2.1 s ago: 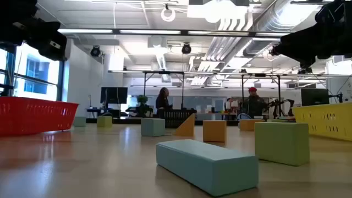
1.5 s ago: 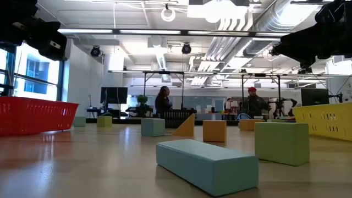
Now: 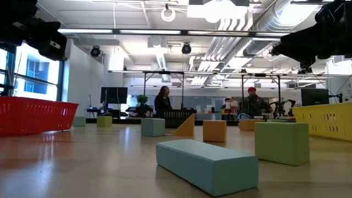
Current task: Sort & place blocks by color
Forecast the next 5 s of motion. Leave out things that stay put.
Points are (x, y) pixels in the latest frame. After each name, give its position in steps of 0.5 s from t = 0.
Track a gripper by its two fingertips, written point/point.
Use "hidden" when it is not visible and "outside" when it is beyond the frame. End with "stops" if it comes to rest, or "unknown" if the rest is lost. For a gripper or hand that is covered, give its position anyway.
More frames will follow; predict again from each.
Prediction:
robot's left gripper: (59, 27)/(39, 15) (59, 27)/(39, 15) (59, 27)/(39, 15) (59, 28)/(39, 14) (59, 28)/(39, 14) (67, 32)/(52, 16) (69, 33)/(55, 17) (77, 35)/(66, 23) (79, 36)/(69, 24) stops
robot's right gripper: (280, 41)/(274, 50) (280, 41)/(274, 50) (280, 41)/(274, 50) (280, 41)/(274, 50) (280, 39)/(274, 48) (281, 21)/(275, 33) (283, 7)/(276, 21) (260, 0)/(258, 14) (231, 17)/(232, 30) (229, 60)/(232, 62) (240, 86)/(234, 83)

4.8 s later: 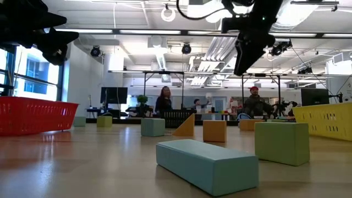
orange rectangular block: (251, 125) (251, 125) (251, 125) (251, 125) (252, 125) (247, 122) (220, 105) (184, 82) (176, 92) (175, 103) hidden
robot's left gripper: (79, 36)/(68, 24) (79, 36)/(68, 24) (79, 36)/(69, 24) (79, 35)/(68, 24) (79, 35)/(68, 24) (79, 35)/(68, 24) (79, 36)/(69, 25) (84, 39)/(77, 30) (86, 33)/(81, 25) (89, 43)/(88, 37) (87, 54)/(89, 51)
robot's right gripper: (237, 77)/(235, 76) (249, 99)/(242, 96) (254, 118)/(246, 114) (252, 124)/(245, 121) (252, 127)/(246, 124) (252, 126)/(250, 125) (222, 107)/(222, 107) (173, 75)/(176, 76) (171, 87)/(174, 87) (171, 100)/(177, 100) (170, 98)/(177, 98)

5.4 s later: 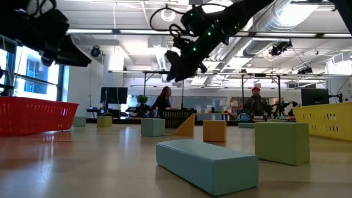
light blue cube: (79, 122) (79, 122) (79, 122) (79, 122) (79, 122) (79, 121) (81, 116) (78, 96) (46, 82) (32, 77) hidden
robot's left gripper: (87, 65)/(91, 63) (85, 76)/(91, 75) (78, 94)/(84, 95) (72, 107)/(79, 110) (75, 117)/(84, 120) (78, 122)/(82, 124) (77, 117)/(80, 118) (78, 98)/(80, 97) (44, 88)/(43, 86) (30, 85)/(29, 82) (35, 86)/(34, 82)
robot's right gripper: (167, 80)/(174, 81) (165, 78)/(173, 79) (165, 79)/(172, 81) (168, 83)/(175, 84) (168, 83)/(175, 84) (173, 90)/(179, 90) (177, 90)/(181, 91) (190, 90)/(197, 96) (205, 79)/(215, 90) (227, 80)/(240, 92) (247, 74)/(261, 89)

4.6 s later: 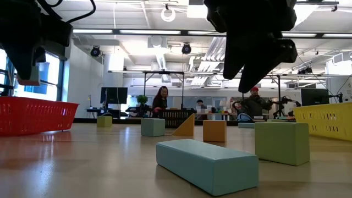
green block: (282, 144) (282, 144) (282, 144) (281, 139) (275, 114) (270, 90) (272, 67) (306, 62) (339, 79) (345, 100) (342, 108)
robot's left gripper: (33, 85)/(32, 82) (35, 86)/(34, 82) (36, 86)/(34, 82) (37, 86)/(35, 81) (37, 86)/(36, 81) (40, 86)/(39, 82) (45, 85)/(44, 82) (61, 80)/(59, 74) (96, 57)/(91, 47) (114, 41)/(109, 33) (120, 44)/(115, 36)
robot's right gripper: (230, 79)/(243, 92) (249, 70)/(263, 86) (265, 86)/(277, 102) (270, 110)/(283, 123) (284, 153)/(294, 156) (271, 128)/(279, 132) (266, 69)/(273, 72) (309, 65)/(318, 63) (346, 87)/outside outside (349, 110)/outside

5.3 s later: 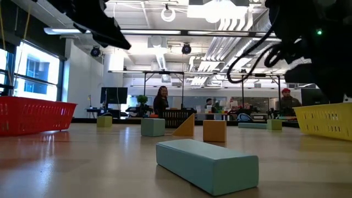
orange triangular block: (185, 127) (185, 127) (185, 127) (185, 127) (185, 127) (185, 127) (185, 127) (183, 113) (180, 89) (176, 86) (175, 95)
light blue cube: (153, 127) (153, 127) (153, 127) (153, 127) (153, 127) (153, 127) (141, 127) (133, 127) stops
robot's left gripper: (134, 49)/(129, 44) (150, 53)/(147, 50) (164, 32)/(161, 24) (178, 67)/(177, 64) (187, 95)/(188, 96) (189, 110)/(191, 114) (194, 127)/(196, 133) (195, 128)/(196, 131) (187, 81)/(190, 81) (176, 86)/(180, 86) (177, 90)/(181, 90)
robot's right gripper: (339, 105)/outside (281, 70)/(292, 67) (271, 64)/(283, 62) (268, 64)/(279, 62) (266, 64)/(278, 63) (264, 64)/(276, 63) (264, 64)/(276, 64) (264, 64)/(276, 64) (261, 64)/(273, 63) (256, 63)/(268, 63) (256, 63)/(268, 63)

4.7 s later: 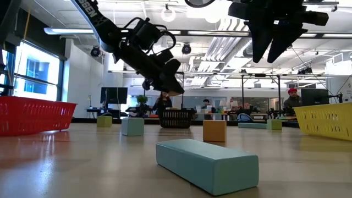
orange triangular block: (174, 90) (175, 98) hidden hidden hidden hidden hidden hidden hidden hidden hidden
robot's left gripper: (177, 91)/(181, 90) (177, 90)/(182, 90) (177, 83)/(183, 80) (150, 61)/(152, 57) (134, 56)/(130, 50) (117, 54)/(108, 47) (119, 54)/(111, 48) stops
robot's right gripper: (256, 63)/(268, 63) (256, 63)/(268, 63) (256, 63)/(268, 64) (253, 67)/(264, 66) (257, 79)/(265, 76) (275, 92)/(281, 86) (283, 95)/(287, 89) (275, 92)/(283, 89) (267, 107)/(281, 107) (261, 110)/(276, 111) (267, 125)/(282, 123)

